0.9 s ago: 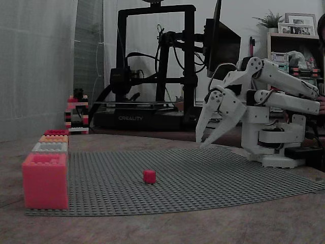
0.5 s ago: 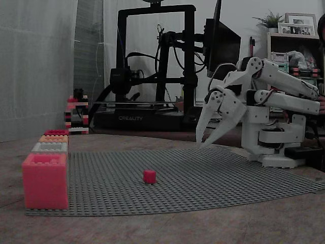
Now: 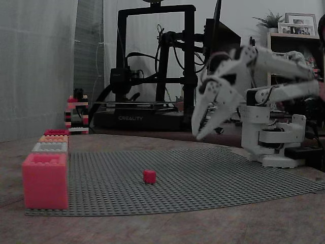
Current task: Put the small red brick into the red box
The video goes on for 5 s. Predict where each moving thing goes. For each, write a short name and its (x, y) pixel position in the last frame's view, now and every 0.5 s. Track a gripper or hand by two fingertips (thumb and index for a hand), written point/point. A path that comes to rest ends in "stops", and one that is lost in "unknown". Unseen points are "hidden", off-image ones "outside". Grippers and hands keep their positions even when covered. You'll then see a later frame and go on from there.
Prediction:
small red brick: (149, 177) (149, 177) (149, 177) (149, 177) (129, 157) (99, 130) (77, 113) hidden hidden hidden hidden
human hand on the right: (320, 83)/(317, 84) (311, 75)/(307, 76) (306, 72)/(301, 74) (305, 73)/(300, 75) (303, 73)/(298, 75) (298, 74)/(292, 76) (297, 74)/(290, 77) (303, 73)/(297, 76) (309, 72)/(303, 74) (320, 87)/(315, 90) outside
gripper: (196, 138)/(196, 138) (175, 145)/(166, 144) (165, 168)/(153, 167) (154, 177)/(142, 175) (151, 184)/(148, 183) (87, 116)/(84, 114) (70, 121)/(69, 119) (63, 127)/(60, 122) (73, 117)/(72, 116) (182, 140)/(182, 140) (201, 147)/(201, 147)

